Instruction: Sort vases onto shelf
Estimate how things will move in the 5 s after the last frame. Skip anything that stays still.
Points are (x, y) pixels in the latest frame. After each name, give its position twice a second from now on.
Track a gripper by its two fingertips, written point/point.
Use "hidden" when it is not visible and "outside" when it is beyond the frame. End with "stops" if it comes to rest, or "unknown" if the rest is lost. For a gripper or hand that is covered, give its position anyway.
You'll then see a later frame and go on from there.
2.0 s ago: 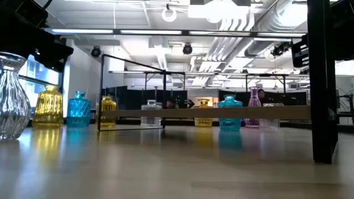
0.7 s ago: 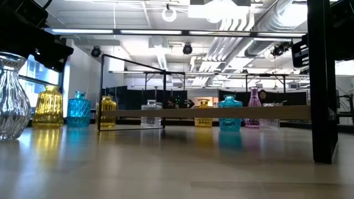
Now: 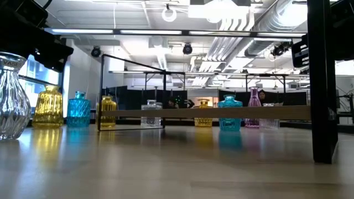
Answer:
robot's left gripper: (70, 51)/(52, 40) (70, 51)/(52, 40) (74, 43)/(57, 31) outside (88, 1)/outside outside outside outside outside (106, 31)/(111, 28) (72, 62)/(78, 60)
robot's right gripper: (305, 40)/(305, 40) (305, 40)/(305, 40) (305, 40)/(305, 40) (305, 40)/(305, 40) (305, 40)/(305, 40) (302, 42)/(302, 42) (302, 42)/(302, 42) (282, 51)/(282, 51) (281, 52)/(281, 52) (283, 54)/(283, 54) (283, 54)/(283, 54)

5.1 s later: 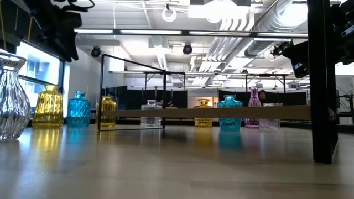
tall ribbed yellow glass vase: (49, 107) (49, 107) (49, 107) (49, 107) (49, 107) (49, 107) (50, 107) (51, 107) (53, 102) (67, 76) (81, 50)
robot's left gripper: (72, 62)/(78, 60) (66, 65)/(70, 64) (60, 67)/(63, 66) (54, 68)/(57, 68) (49, 75)/(52, 74) (49, 86)/(53, 86) (49, 92)/(53, 92) (50, 92)/(52, 92) (51, 91)/(52, 91) (57, 75)/(58, 75) (65, 43)/(66, 42)
robot's right gripper: (283, 54)/(283, 54) (285, 51)/(285, 51) (281, 19)/(281, 19) outside outside outside stops

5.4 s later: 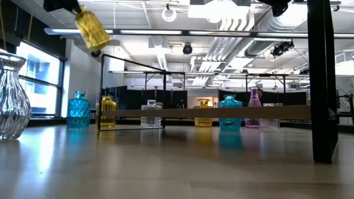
tall ribbed yellow glass vase: (92, 29) (123, 39) (152, 55) (172, 70) (151, 76) (131, 79) (127, 84) (127, 87) stops
robot's left gripper: (83, 16)/(83, 16) outside (153, 28)/(153, 27) (166, 58)/(166, 58) (151, 63)/(151, 63) (127, 61)/(127, 60) (125, 65)/(125, 65) (126, 71)/(126, 71) (126, 73)/(127, 71) (132, 65)/(133, 62) (143, 41)/(144, 39)
robot's right gripper: outside outside outside/(255, 2) (249, 20)/(245, 27) (244, 30)/(240, 36) stops

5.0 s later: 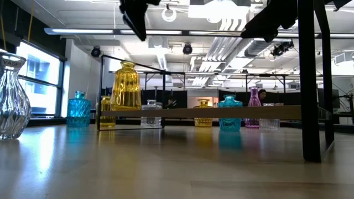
cylindrical teal glass vase: (79, 111) (79, 111) (79, 111) (79, 111) (79, 111) (80, 111) (79, 111) (77, 110) (77, 93) (96, 54) (131, 14)
robot's left gripper: (143, 41)/(144, 39) (110, 41)/(113, 40) (80, 70)/(83, 71) (77, 80)/(81, 80) (78, 89)/(82, 90) (79, 95)/(83, 95) (80, 95)/(81, 95) (78, 94)/(79, 94) (73, 79)/(74, 78) (85, 43)/(85, 43) outside

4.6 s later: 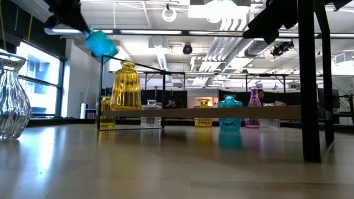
cylindrical teal glass vase: (101, 45) (138, 11) (166, 15) (176, 47) (169, 67) (157, 68) (152, 78) (149, 83) stops
robot's left gripper: (90, 33)/(91, 32) outside outside (168, 38)/(168, 38) (161, 49)/(161, 48) (148, 48)/(148, 48) (151, 61)/(150, 60) (145, 63)/(145, 63) (148, 64)/(147, 62) (156, 53)/(156, 50) (165, 19)/(166, 16)

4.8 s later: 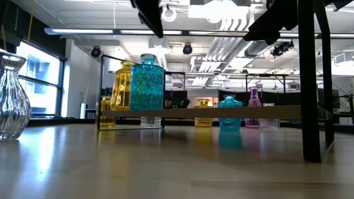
robot's left gripper: (161, 37)/(160, 34) outside (120, 15)/(122, 13) (109, 29)/(112, 29) (111, 34)/(113, 32) (111, 34)/(113, 32) (112, 33)/(114, 31) (121, 27)/(123, 26) (121, 29)/(123, 27) (125, 37)/(126, 37) (123, 34)/(125, 33)
robot's right gripper: (248, 31)/(244, 39) (239, 35)/(239, 41) (227, 30)/(230, 34) (235, 58)/(240, 60) (237, 58)/(243, 61) (240, 60)/(245, 62) (240, 61)/(245, 63) (240, 82)/(245, 83) (246, 82)/(252, 83) (246, 82)/(251, 83) (246, 87)/(251, 87)

